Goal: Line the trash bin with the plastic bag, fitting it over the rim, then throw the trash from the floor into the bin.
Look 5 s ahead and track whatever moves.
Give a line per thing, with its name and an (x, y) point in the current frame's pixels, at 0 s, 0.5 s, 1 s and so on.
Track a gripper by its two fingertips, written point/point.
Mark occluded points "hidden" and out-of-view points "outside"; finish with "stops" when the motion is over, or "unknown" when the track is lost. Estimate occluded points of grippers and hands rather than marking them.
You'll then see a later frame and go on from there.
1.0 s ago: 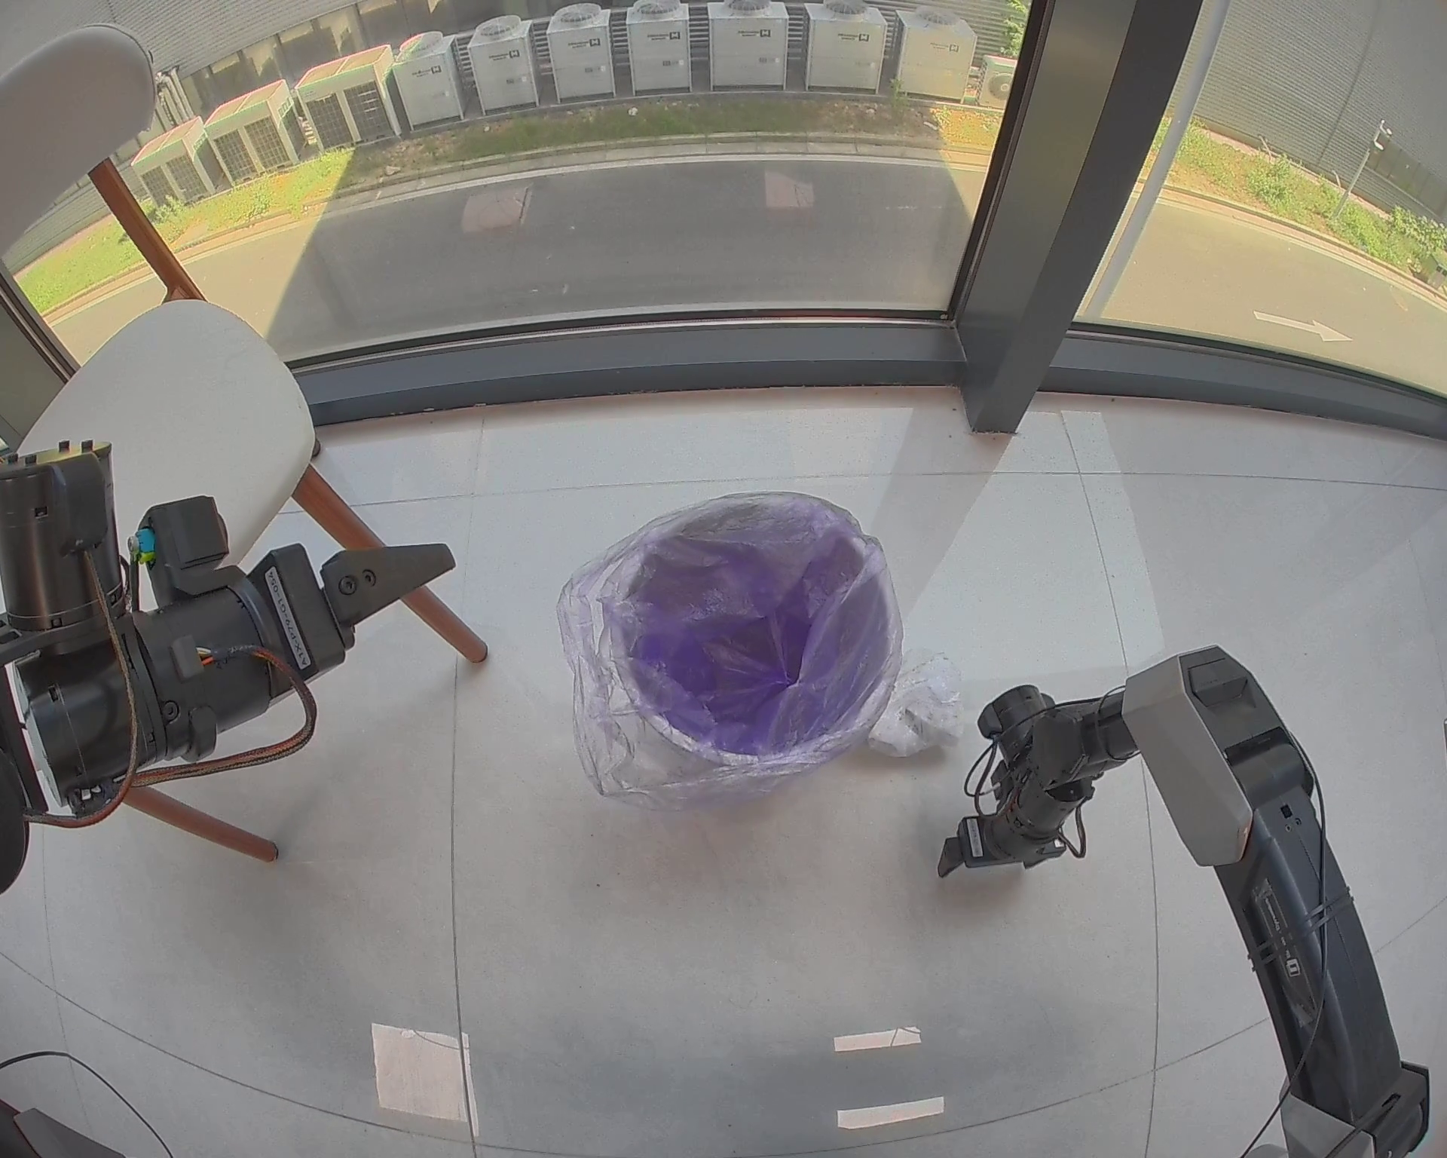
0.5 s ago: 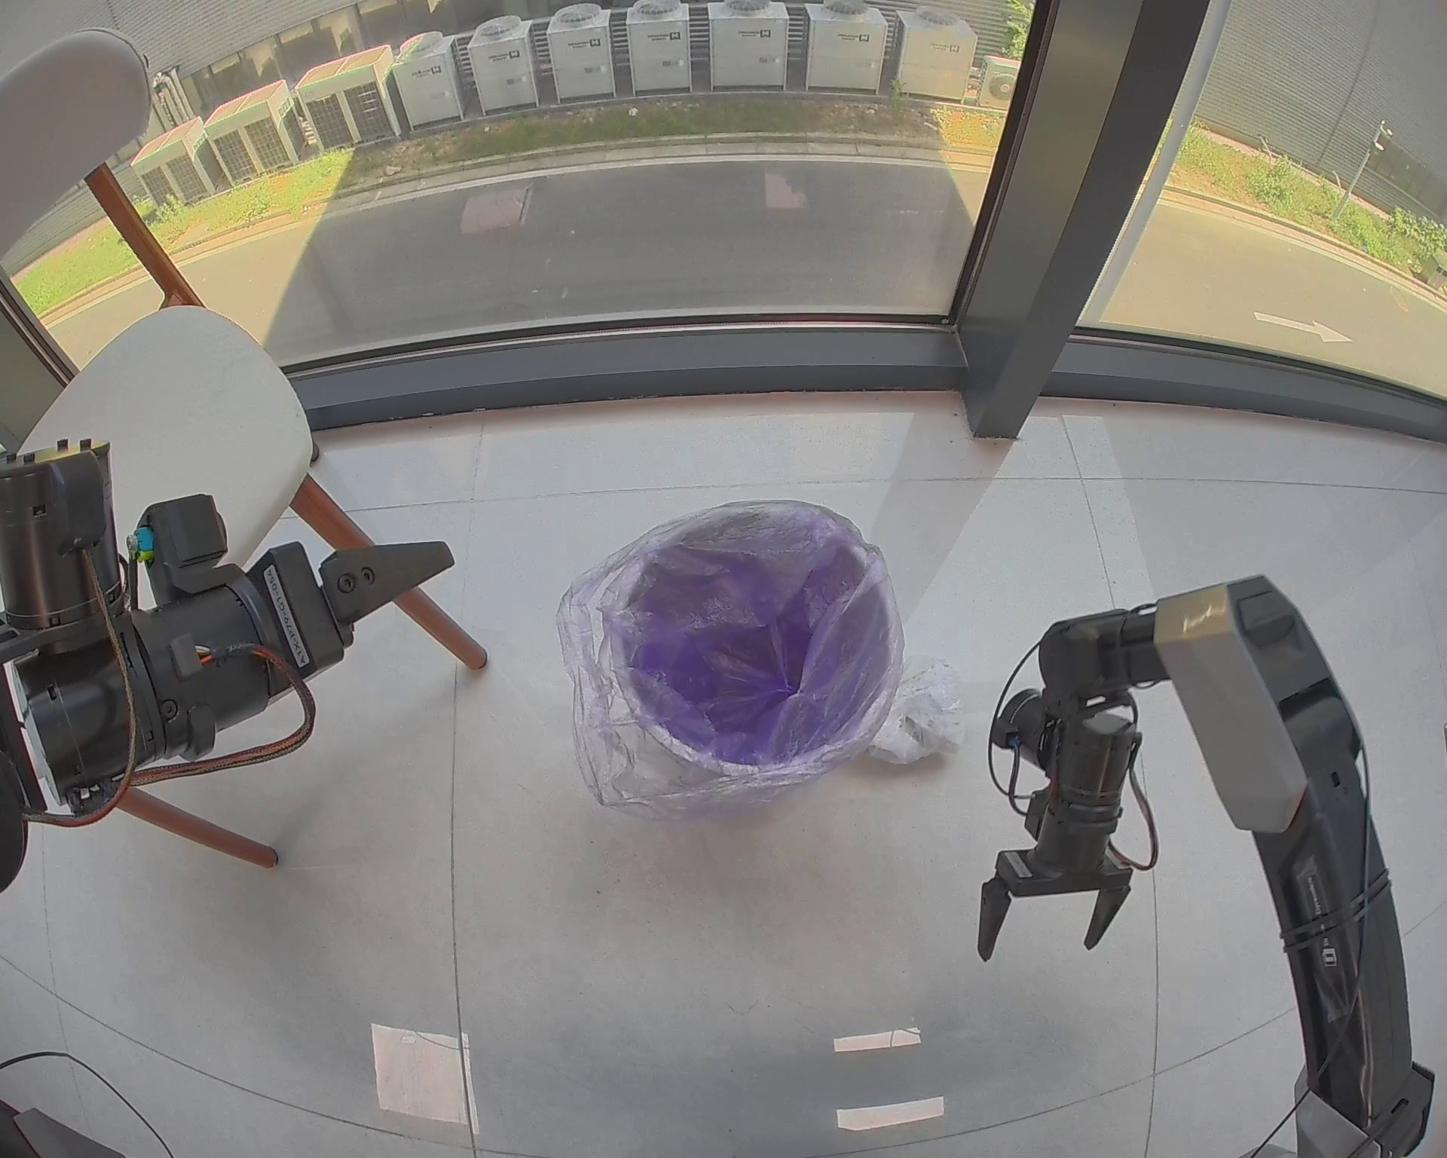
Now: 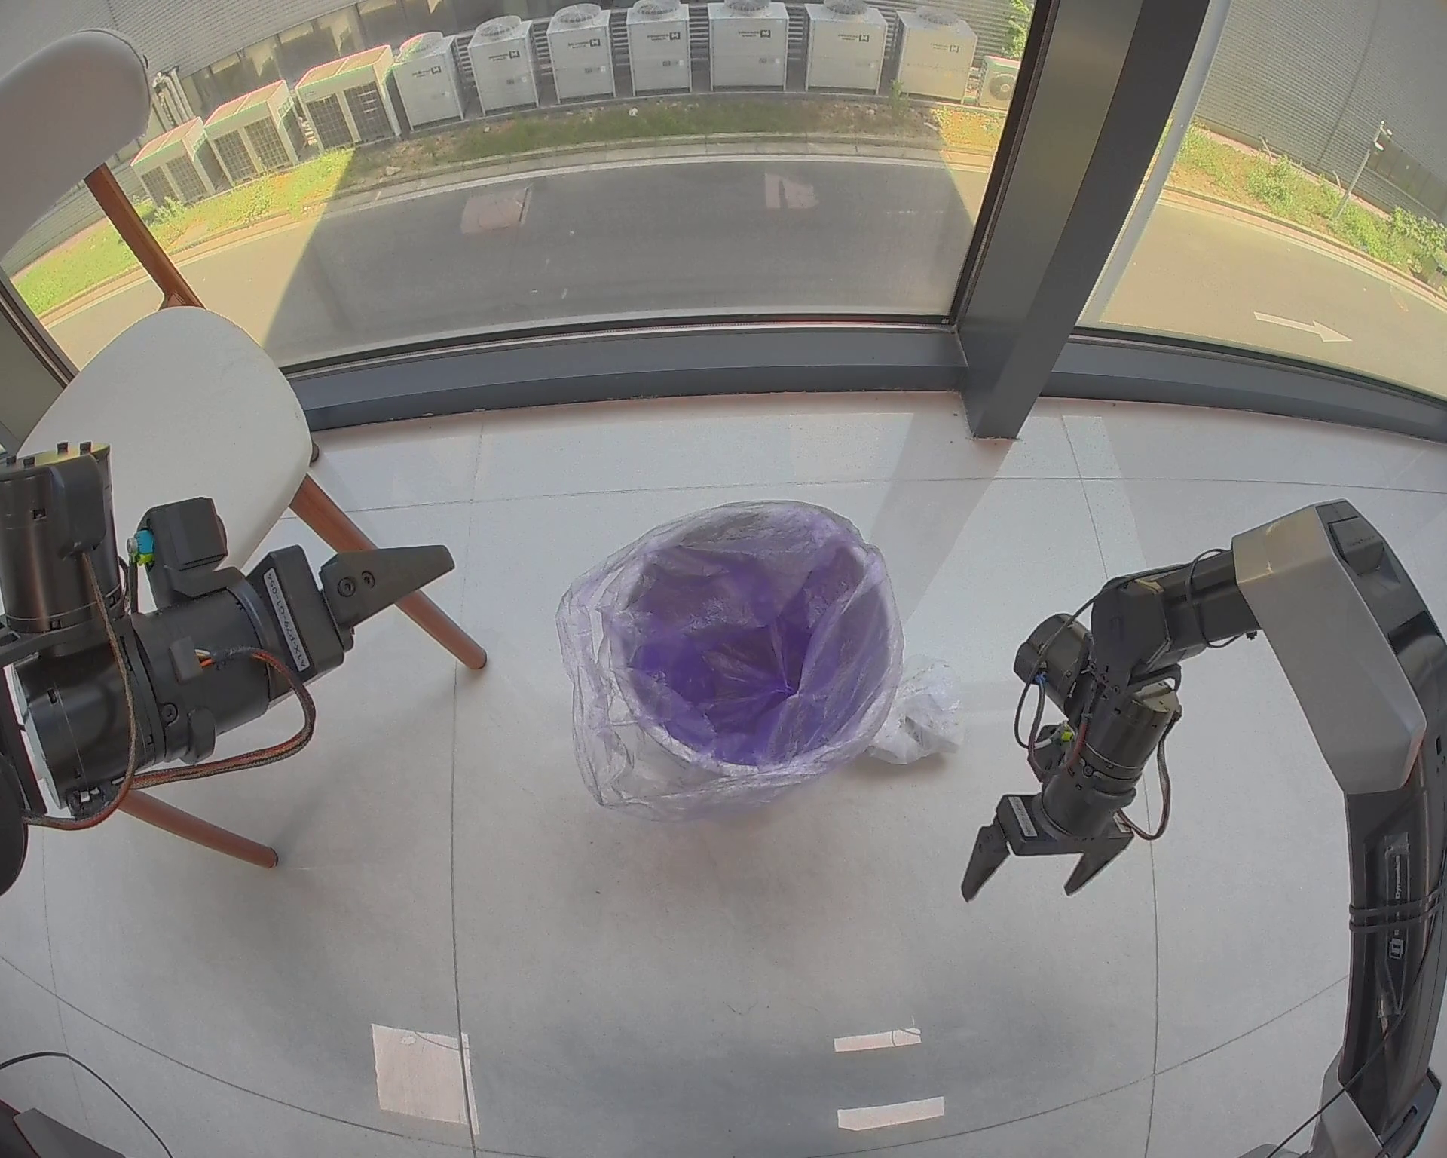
crumpled white paper: (916, 712) (916, 712) (916, 712) (920, 744) (948, 717) (947, 594) (917, 442) (819, 453) (742, 578) (751, 650) (773, 694)
robot's left gripper: (346, 625)/(442, 561) (344, 636)/(440, 575) (342, 648)/(438, 588) (341, 650)/(438, 591) (340, 648)/(436, 588) (333, 637)/(431, 582) (322, 620)/(419, 564) (315, 630)/(411, 575) (309, 654)/(404, 603) (306, 657)/(400, 606) (281, 645)/(370, 590)
robot's right gripper: (970, 894)/(1066, 888) (912, 722)/(995, 723) (924, 691)/(1001, 689) (908, 740)/(982, 733) (940, 752)/(954, 751) (1017, 548)/(1036, 547) (930, 424)/(952, 422) (815, 429)/(838, 427) (731, 590)/(753, 588) (719, 623)/(776, 619) (719, 536)/(822, 546)

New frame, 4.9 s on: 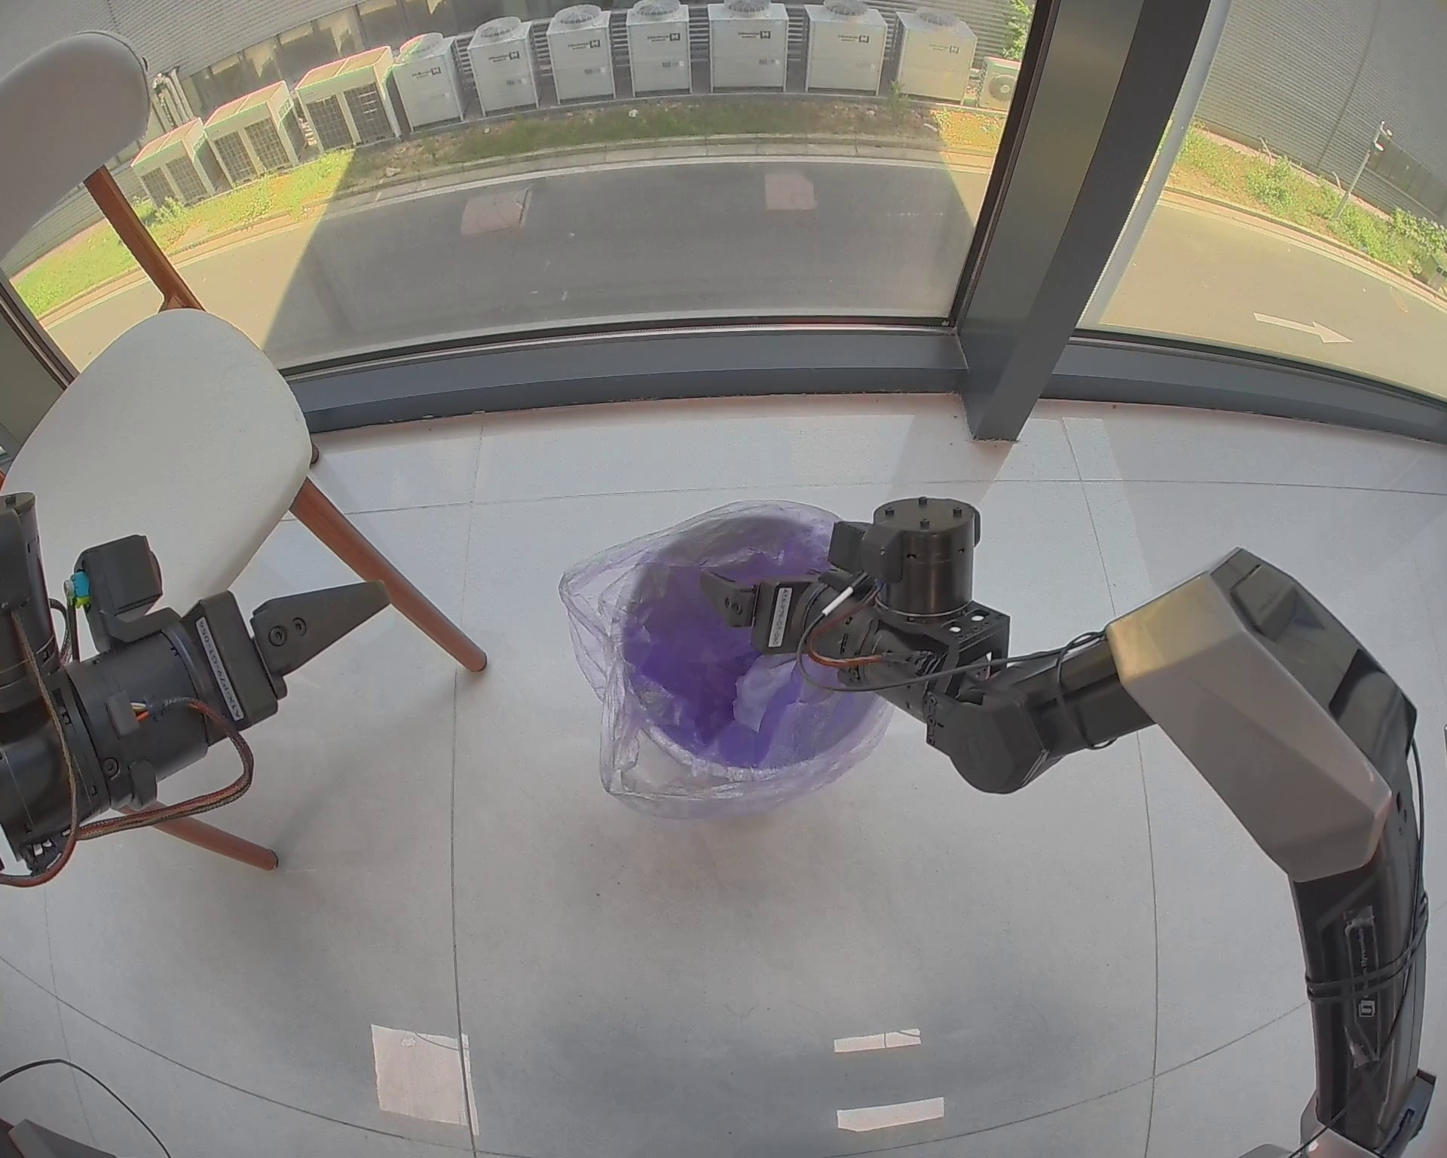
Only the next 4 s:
robot's left gripper: (286, 648)/(377, 594) (211, 616)/(287, 554) (123, 677)/(187, 630) (95, 835)/(173, 864) (102, 983)/(209, 1046) (85, 976)/(189, 1033) (74, 974)/(182, 1035) (68, 974)/(172, 1027) (68, 974)/(173, 1027)
robot's right gripper: (710, 571)/(810, 574) (857, 368)/(966, 412) (1297, 406)/(1374, 460) (1430, 764)/outside (1354, 962)/(1432, 915) (1367, 965)/(1443, 916) (1356, 978)/(1435, 917) (1364, 969)/(1439, 918) (1364, 968)/(1439, 917)

